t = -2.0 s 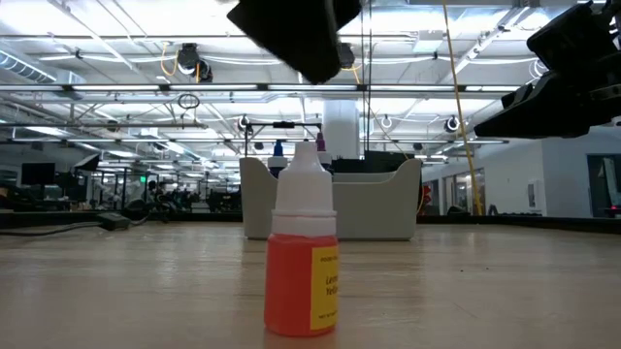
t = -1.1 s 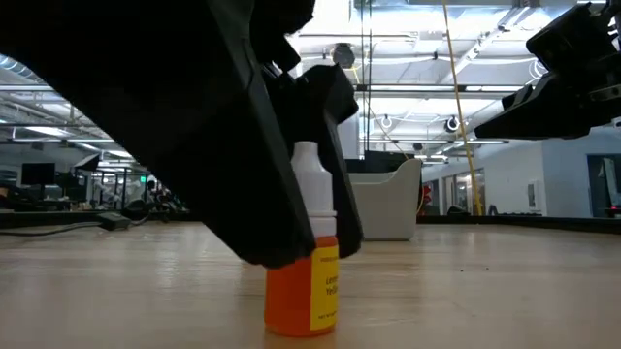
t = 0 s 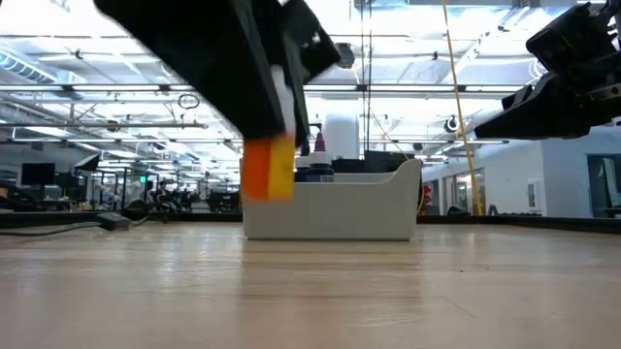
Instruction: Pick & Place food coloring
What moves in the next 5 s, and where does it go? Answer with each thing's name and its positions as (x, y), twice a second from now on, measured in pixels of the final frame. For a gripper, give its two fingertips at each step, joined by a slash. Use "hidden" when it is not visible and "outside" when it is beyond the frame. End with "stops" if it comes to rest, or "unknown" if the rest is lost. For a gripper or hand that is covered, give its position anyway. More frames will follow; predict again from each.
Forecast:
yellow food coloring bottle: (270, 139) (278, 38) (256, 88) (311, 76) hidden hidden hidden hidden hidden hidden hidden
robot's left gripper: (296, 158)/(277, 153) (295, 44)/(284, 34) (250, 110)/(245, 103) (341, 87)/(339, 84) (374, 159)/(373, 161) (397, 181)/(398, 183) (394, 203)/(394, 207) (395, 144)/(395, 147) (340, 24)/(340, 23) (301, 37)/(301, 37) (250, 71)/(250, 71)
robot's right gripper: (477, 126)/(477, 126) (477, 126)/(477, 126) (477, 127)/(477, 127) (476, 126)/(476, 126) (476, 125)/(476, 125) (477, 126)/(477, 126) (477, 128)/(477, 128) (475, 116)/(475, 116) (486, 45)/(486, 45) (507, 38)/(507, 38) (486, 80)/(486, 80)

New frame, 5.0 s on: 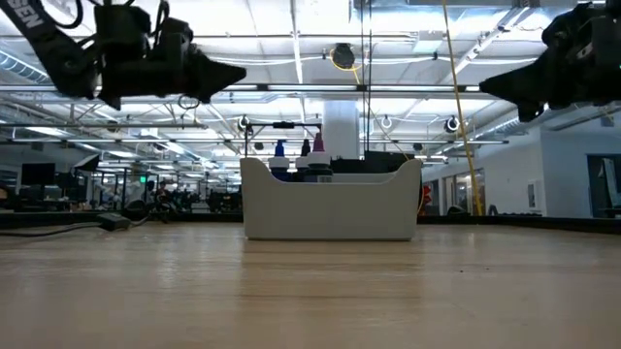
robot's left gripper: (250, 71)/(250, 71) (215, 103)/(215, 103) (192, 102)/(192, 102) (233, 61)/(233, 61) outside (142, 4)/(142, 4) (128, 58)/(128, 58) (132, 83)/(132, 83) (136, 97)/(133, 96) stops
robot's right gripper: (486, 80)/(486, 80) (478, 105)/(478, 105) (479, 105)/(479, 105) (479, 105)/(479, 105) (482, 103)/(482, 103) (485, 98)/(485, 98) (485, 97)/(485, 97) (484, 104)/(484, 104) stops

